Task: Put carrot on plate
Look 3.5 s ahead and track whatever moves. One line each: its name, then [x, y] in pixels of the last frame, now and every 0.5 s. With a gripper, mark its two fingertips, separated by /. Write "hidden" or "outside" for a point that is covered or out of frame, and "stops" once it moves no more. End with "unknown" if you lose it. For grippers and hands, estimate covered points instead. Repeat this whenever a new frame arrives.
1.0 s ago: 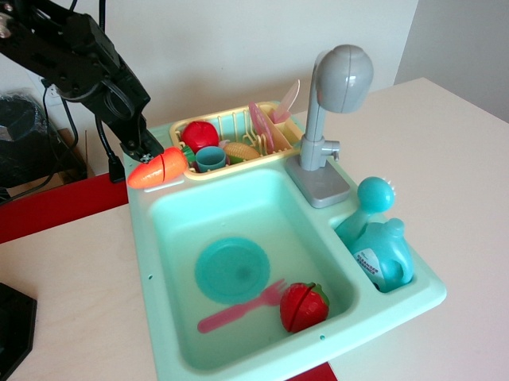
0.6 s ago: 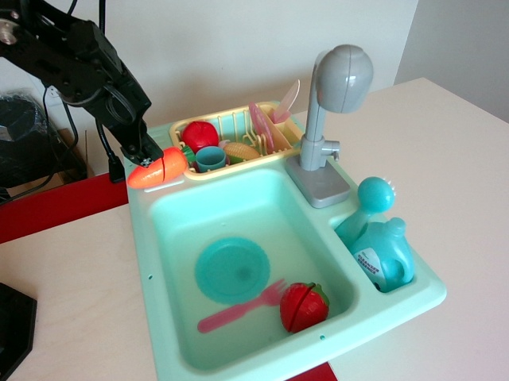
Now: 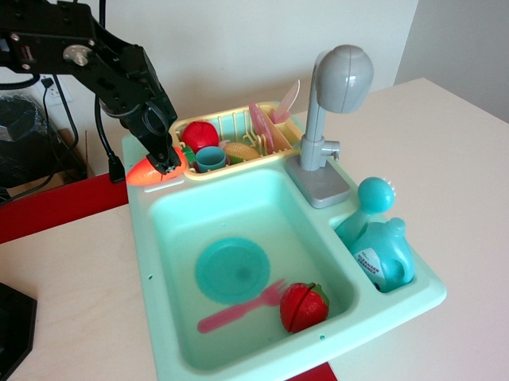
orange toy carrot: [160, 167] [158, 162] [159, 164] [168, 153] [188, 167] [213, 207] [233, 232] [247, 219]
black robot gripper: [172, 173]/[166, 154] [175, 178]/[166, 153] [177, 186]/[169, 154] [175, 182]/[174, 149] [193, 194]/[193, 160] [221, 237]/[220, 201] [245, 260]/[240, 224] [240, 251]/[232, 213]

